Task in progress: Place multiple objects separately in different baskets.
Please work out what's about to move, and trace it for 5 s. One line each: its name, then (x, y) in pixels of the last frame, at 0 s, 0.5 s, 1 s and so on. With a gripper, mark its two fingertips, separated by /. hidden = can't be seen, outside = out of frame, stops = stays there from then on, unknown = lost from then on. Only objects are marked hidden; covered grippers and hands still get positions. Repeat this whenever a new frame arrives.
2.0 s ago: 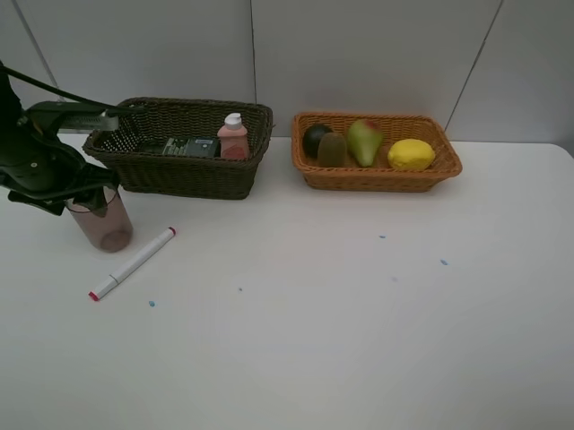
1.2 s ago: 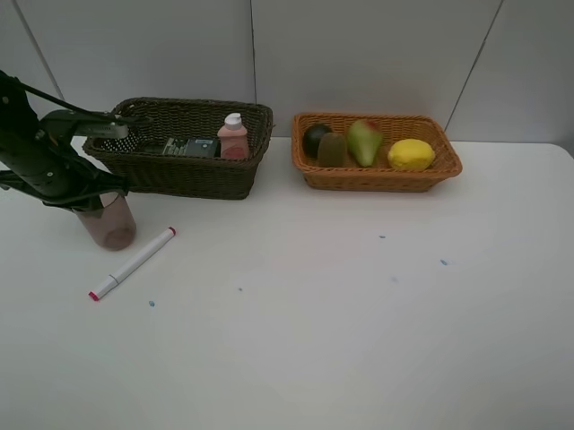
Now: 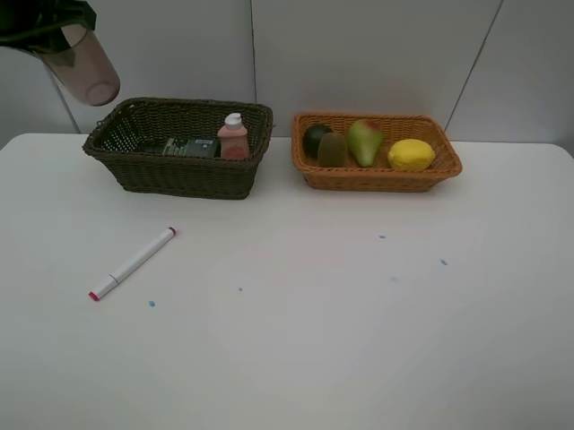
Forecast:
translucent pink cup: (82, 65) (107, 86) (132, 107) (141, 119) (140, 123) (141, 122) stops
black robot gripper: (59, 63)/(72, 64) (86, 84)/(98, 84) (114, 105)/(125, 104) (123, 115)/(135, 115) (117, 117)/(138, 117) (95, 98)/(136, 99) (58, 56)/(115, 57) (19, 12)/(67, 26) (29, 42)/(87, 64) (56, 138)/(112, 164) (73, 197)/(120, 221)

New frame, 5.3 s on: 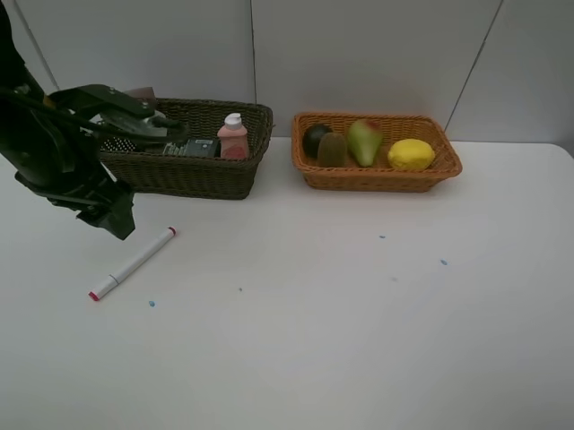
black robot gripper: (81, 218)/(124, 239) (95, 233)/(130, 252) (106, 243)/(138, 261) (117, 252)/(146, 269) (120, 261)/(149, 279) (120, 260)/(149, 278) (120, 260)/(149, 278) (123, 261)/(152, 279) (126, 262)/(154, 279) (128, 262)/(152, 276) (130, 264)/(141, 270)

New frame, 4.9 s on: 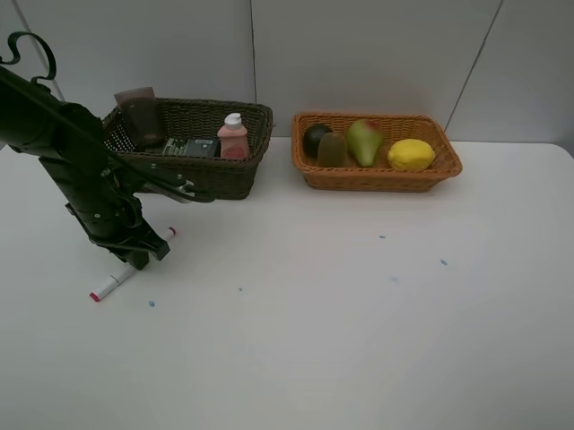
white marker with red ends: (133, 264) (131, 266) (117, 220) (136, 107) (171, 75) (191, 115) (195, 131) (202, 135) (216, 143) stops
black robot gripper: (131, 263)/(142, 270) (128, 265)/(139, 271) (111, 219)/(124, 227) (131, 107)/(144, 114) (167, 77)/(178, 83) (186, 115)/(197, 120) (190, 130)/(201, 135) (187, 126)/(208, 135) (180, 112)/(216, 125) (172, 91)/(212, 104) (166, 74)/(208, 86)

